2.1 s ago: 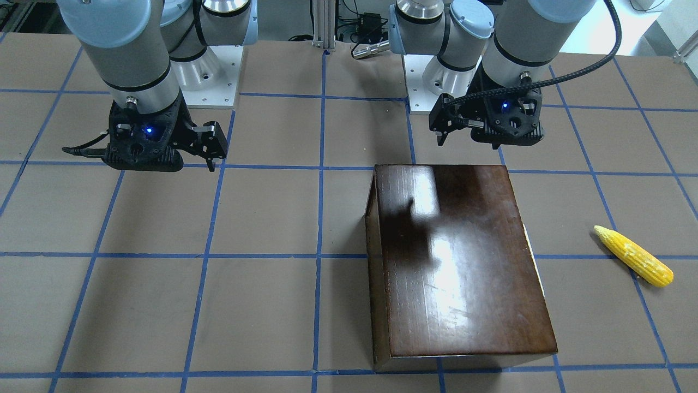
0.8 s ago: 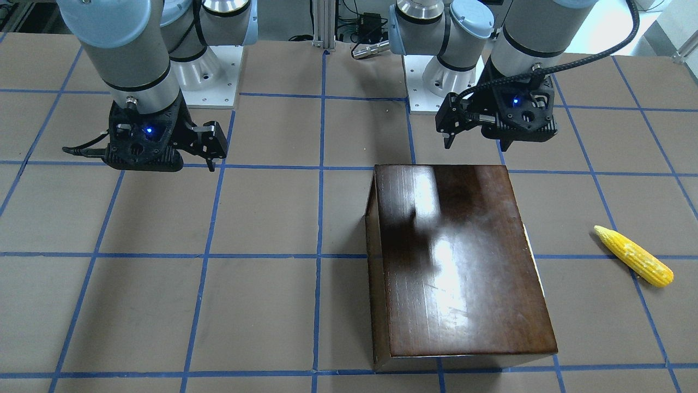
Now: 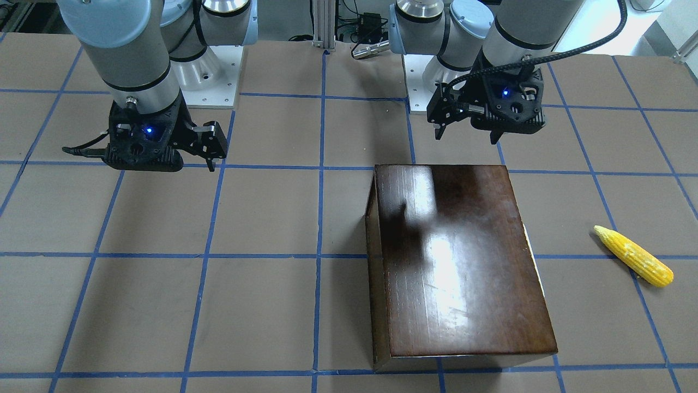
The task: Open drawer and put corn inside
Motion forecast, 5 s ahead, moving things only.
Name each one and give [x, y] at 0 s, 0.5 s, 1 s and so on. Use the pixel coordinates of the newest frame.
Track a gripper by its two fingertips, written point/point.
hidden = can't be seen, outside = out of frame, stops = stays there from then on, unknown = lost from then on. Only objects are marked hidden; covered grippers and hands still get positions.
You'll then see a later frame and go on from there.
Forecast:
robot's left gripper: [489, 141]/[439, 137] [486, 140]/[436, 135] [487, 143]/[437, 138] [516, 148]/[468, 147] [573, 167]/[529, 164] [609, 201]/[566, 193] [596, 235]/[556, 223] [582, 249]/[546, 235] [568, 258]/[536, 244] [561, 264]/[531, 254] [557, 268]/[528, 258]

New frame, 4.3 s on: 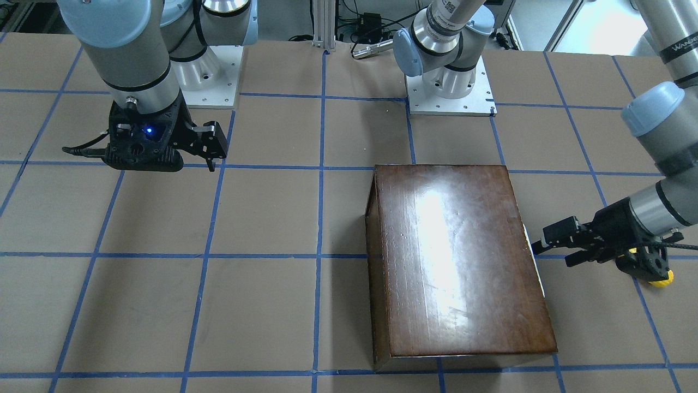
wooden drawer with white handle: [528, 262] [528, 262] [528, 262] [528, 262] [528, 262] [528, 262] [530, 262] [533, 262] [541, 263] [545, 263] [550, 263]
robot's left gripper: [563, 262]/[533, 250] [558, 267]/[529, 257] [554, 269]/[526, 259] [549, 269]/[522, 260] [545, 268]/[519, 259] [540, 266]/[514, 257] [544, 268]/[517, 259] [552, 270]/[525, 261] [564, 271]/[539, 264] [572, 269]/[547, 263] [577, 267]/[553, 263]

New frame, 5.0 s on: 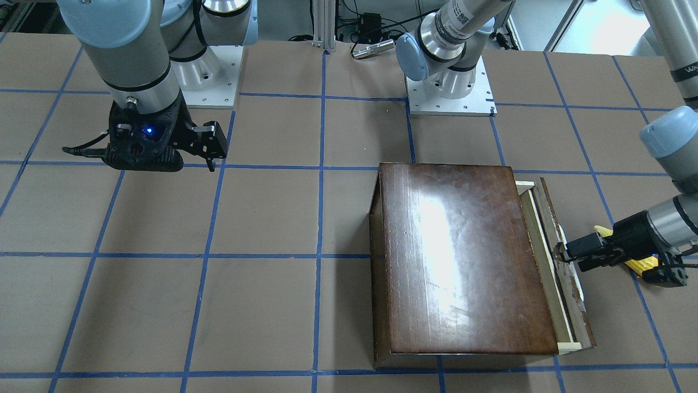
wooden drawer with white handle: [550, 263] [553, 264] [556, 264] [558, 264] [560, 264] stops
robot's left gripper: [577, 267]/[553, 263] [585, 266]/[560, 262] [591, 266]/[566, 262] [595, 264]/[570, 262] [600, 262]/[576, 261] [602, 260]/[578, 260] [608, 255]/[584, 256] [644, 248]/[616, 250] [681, 240]/[654, 247] [674, 243]/[650, 258] [662, 245]/[639, 261]

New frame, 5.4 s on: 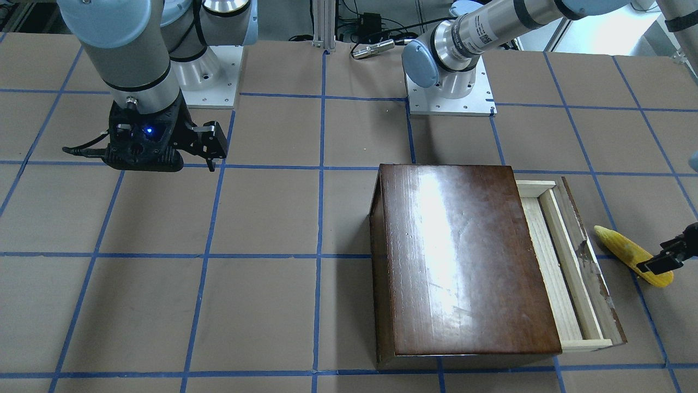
yellow corn cob: [635, 257] [640, 255] [646, 253] [652, 251] [651, 245] [649, 235] [641, 229] [603, 237] [566, 246] [553, 252] [553, 255]
robot's left gripper: [662, 249]/[640, 267] [658, 254]/[637, 272] [652, 259]/[639, 270] [662, 259]/[655, 264] [689, 249]/[679, 252] [679, 240]/[665, 239] [638, 251]/[623, 248] [596, 260]/[583, 258] [568, 264]/[556, 262] [558, 271]/[537, 266] [575, 272]/[537, 264]

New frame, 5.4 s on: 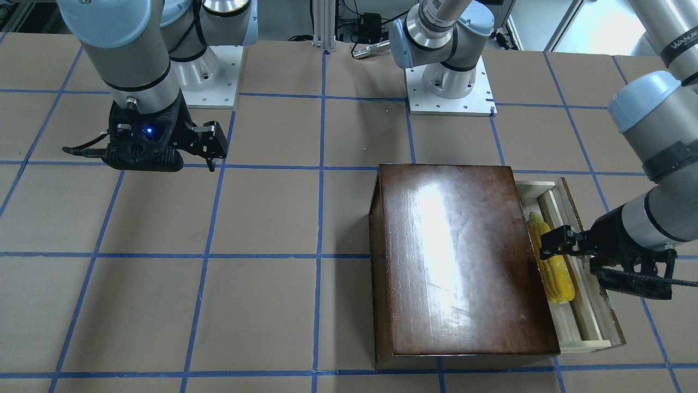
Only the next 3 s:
robot's left gripper: [587, 264]/[541, 255] [584, 243]/[532, 230] [537, 215]/[481, 205] [502, 189]/[448, 180] [495, 169]/[443, 162] stops

